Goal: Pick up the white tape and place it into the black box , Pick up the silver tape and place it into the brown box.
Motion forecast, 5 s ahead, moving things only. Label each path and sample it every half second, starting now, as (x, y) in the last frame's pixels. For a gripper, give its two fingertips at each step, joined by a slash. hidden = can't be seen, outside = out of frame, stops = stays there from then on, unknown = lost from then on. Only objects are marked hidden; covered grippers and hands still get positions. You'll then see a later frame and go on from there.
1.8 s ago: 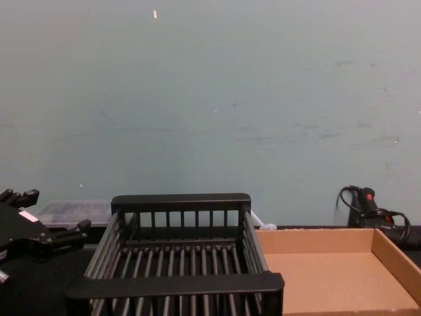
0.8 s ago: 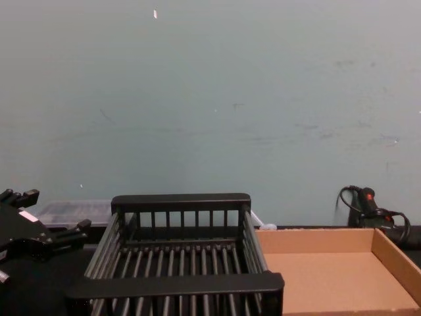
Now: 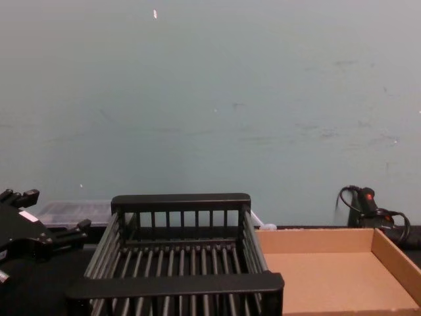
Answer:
silver tape roll: hidden (417, 296) (399, 265) (398, 274) (397, 283) (396, 292) stops
right gripper: outside outside (403, 251)/(416, 244) (396, 251)/(417, 241) (388, 252)/(419, 239) (380, 253)/(420, 236) (374, 274)/(415, 251) (368, 296)/(409, 267) (364, 309)/(405, 276) outside outside

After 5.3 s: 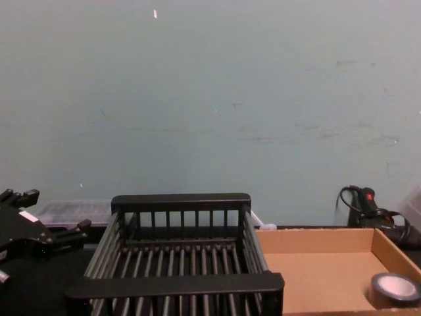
white tape roll: hidden hidden hidden hidden hidden hidden hidden hidden hidden (341, 304) (326, 277)
right gripper: outside outside outside outside outside outside outside outside outside (362, 298)/(370, 292) (344, 266)/(352, 259)

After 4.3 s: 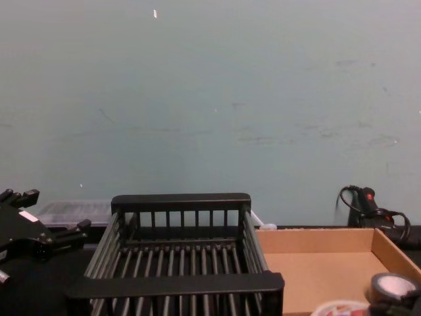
white tape roll: (347, 315) (332, 288) (318, 260) (303, 232) (262, 226) (229, 227) (219, 226) (214, 278) (216, 295) stops
right gripper: (369, 311)/(377, 305) (352, 279)/(359, 272) (334, 246)/(342, 240) (316, 213)/(324, 207) (276, 207)/(284, 201) (243, 207)/(251, 201) (234, 207)/(241, 201) (232, 208)/(244, 200) (222, 213)/(251, 197) (221, 213)/(263, 189) (257, 191)/(301, 168)

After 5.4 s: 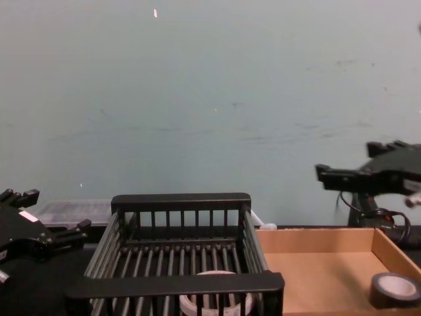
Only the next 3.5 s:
right gripper: (318, 172)/(369, 148) (357, 215)/(406, 195) (374, 233)/(420, 215) (375, 234)/(420, 216) stops

